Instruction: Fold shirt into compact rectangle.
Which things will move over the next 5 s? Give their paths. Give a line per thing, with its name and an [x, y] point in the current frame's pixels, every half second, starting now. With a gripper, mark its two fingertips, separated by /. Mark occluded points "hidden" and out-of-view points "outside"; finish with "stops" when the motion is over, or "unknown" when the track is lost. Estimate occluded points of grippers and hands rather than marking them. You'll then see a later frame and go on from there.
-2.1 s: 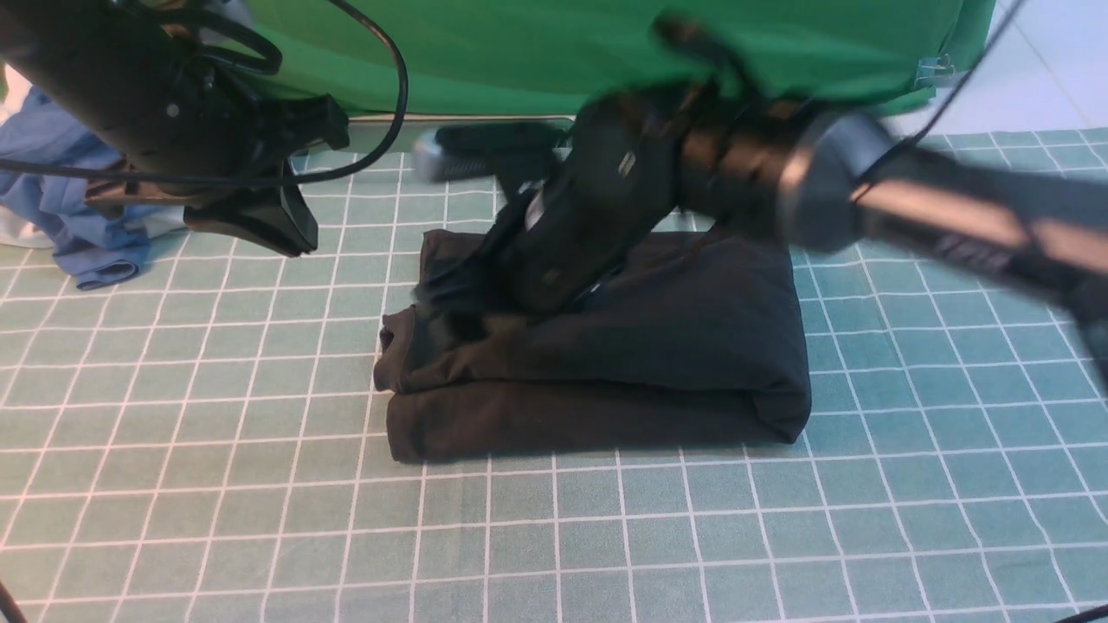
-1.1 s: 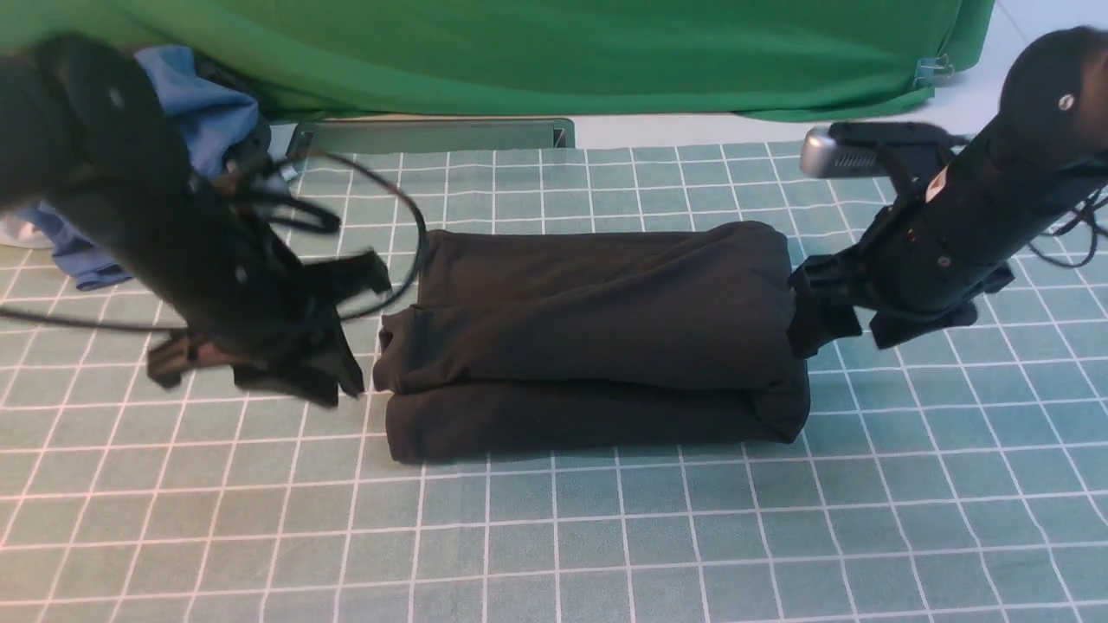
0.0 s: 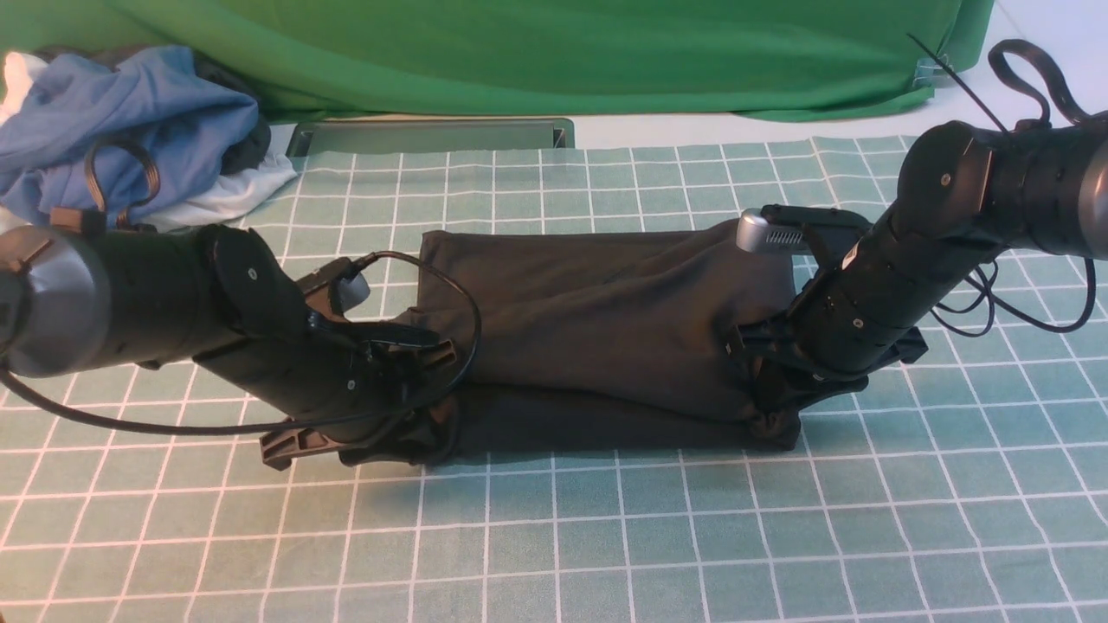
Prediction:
dark folded shirt: [597, 343] [639, 376] [701, 424] [710, 429] [714, 423] [717, 415] stops
robot's left gripper: [422, 449]/[436, 443] [411, 517]/[412, 516] [409, 533]/[422, 529] [466, 534]/[535, 520] [517, 569]/[519, 569] [502, 559]/[513, 556] [453, 412]/[503, 404] [461, 340]/[465, 340] [465, 311]/[468, 311] [466, 296]/[468, 296] [469, 283]/[471, 282]
robot's right gripper: [763, 409]/[782, 410] [822, 477]/[843, 475] [903, 534]/[924, 529] [900, 529]/[922, 525] [917, 493]/[937, 486] [899, 447]/[952, 427] [963, 297]/[977, 292] outside outside outside outside

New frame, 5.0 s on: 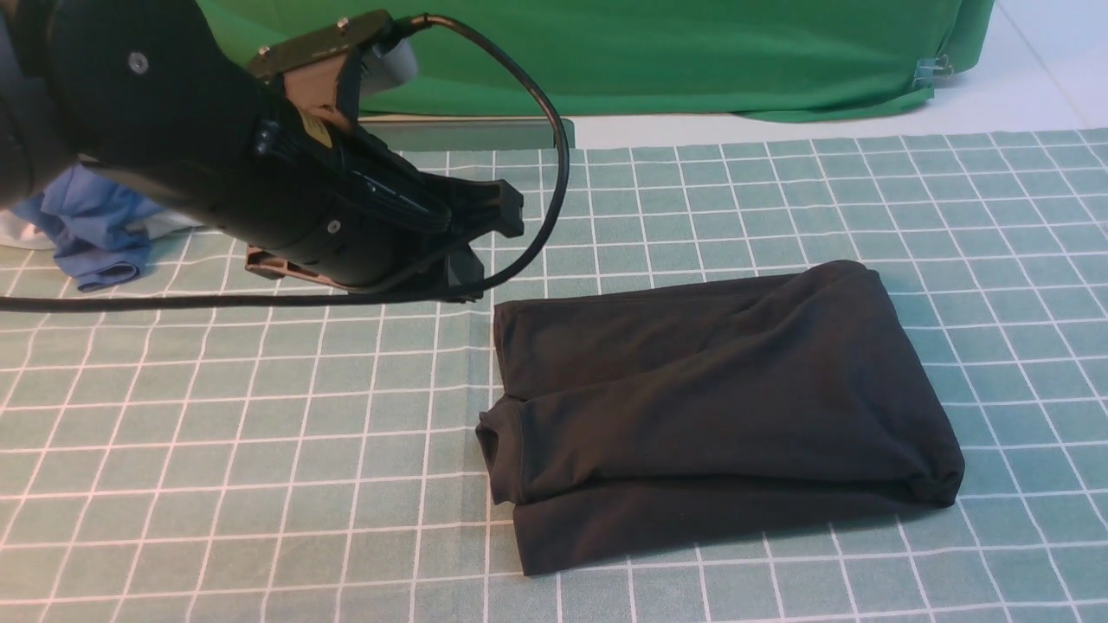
robot's left gripper: [469, 283]/[471, 283] [468, 279]/[470, 278] [466, 284]/[468, 284] [423, 361]/[425, 361] [379, 388]/[382, 388] [137, 298]/[139, 298] [120, 296]/[123, 296] [31, 312]/[34, 312] [77, 511]/[80, 511] [97, 544]/[99, 543] [96, 544]/[99, 544]

